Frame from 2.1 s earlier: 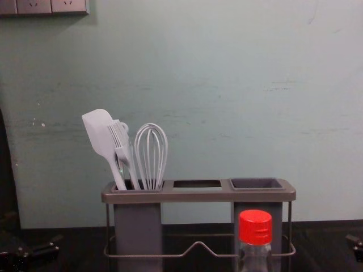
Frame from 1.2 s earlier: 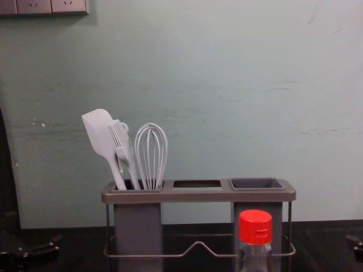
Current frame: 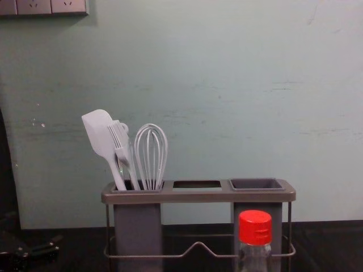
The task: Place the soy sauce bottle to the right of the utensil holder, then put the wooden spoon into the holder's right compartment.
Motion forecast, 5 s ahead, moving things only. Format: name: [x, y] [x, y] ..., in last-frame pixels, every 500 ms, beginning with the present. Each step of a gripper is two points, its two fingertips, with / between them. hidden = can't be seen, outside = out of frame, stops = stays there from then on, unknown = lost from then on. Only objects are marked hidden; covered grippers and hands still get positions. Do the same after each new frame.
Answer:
soy sauce bottle with red cap: [255, 243] [255, 243] [255, 243] [255, 243] [255, 243] [255, 243] [255, 242] [254, 240] hidden hidden [348, 231]
robot's right gripper: outside [311, 246]/[326, 216] [251, 237]/[279, 213] [222, 234]/[255, 209] [223, 243]/[256, 216] [224, 247]/[257, 220] [230, 240]/[250, 224] [233, 230]/[246, 220] [301, 226]/[312, 216] outside [348, 191]/[360, 185]

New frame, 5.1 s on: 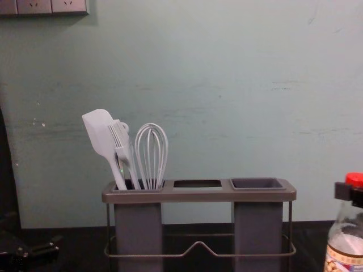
soy sauce bottle with red cap: [348, 231] [333, 226] [329, 226] [328, 228] stops
robot's right gripper: [339, 191]/[351, 185] [321, 184]/[333, 178] [314, 188]/[326, 182] [315, 191]/[327, 185] [311, 193]/[330, 184] [306, 196]/[337, 181] [311, 187]/[343, 172] [320, 142]/[352, 127] [243, 169]/[272, 148] outside/[205, 245] outside

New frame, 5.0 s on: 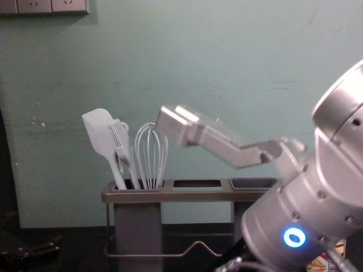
robot's right gripper: outside outside outside outside outside outside outside outside outside outside [115, 265]/[158, 234]

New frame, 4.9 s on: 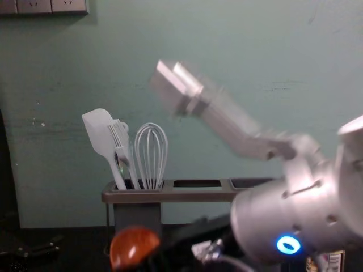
wooden spoon: [136, 251] [184, 202] [243, 159] [246, 134] [248, 109] [245, 96] [234, 104] [229, 119] [232, 140] [236, 155] [239, 162]
robot's right gripper: outside/[157, 250] [137, 188]/[180, 166] [182, 110]/[223, 96] [221, 59]/[252, 50] [224, 50]/[250, 41] [208, 64]/[235, 53] [198, 73]/[226, 62] [193, 89]/[220, 77] [196, 113]/[223, 100] [206, 131]/[232, 117] [212, 140]/[238, 125]

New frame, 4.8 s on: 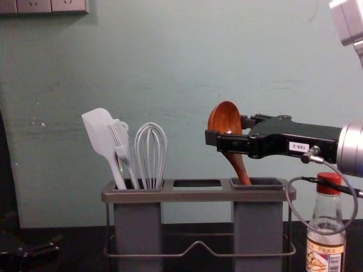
wooden spoon: [237, 160] [241, 164] [242, 164] [238, 173] [235, 179] stops
robot's right gripper: [209, 137]/[234, 122] [217, 143]/[243, 128] [220, 143]/[246, 127] [218, 145]/[249, 126] [218, 145]/[249, 126] [225, 122]/[259, 104] [273, 83]/[313, 68] outside outside outside outside

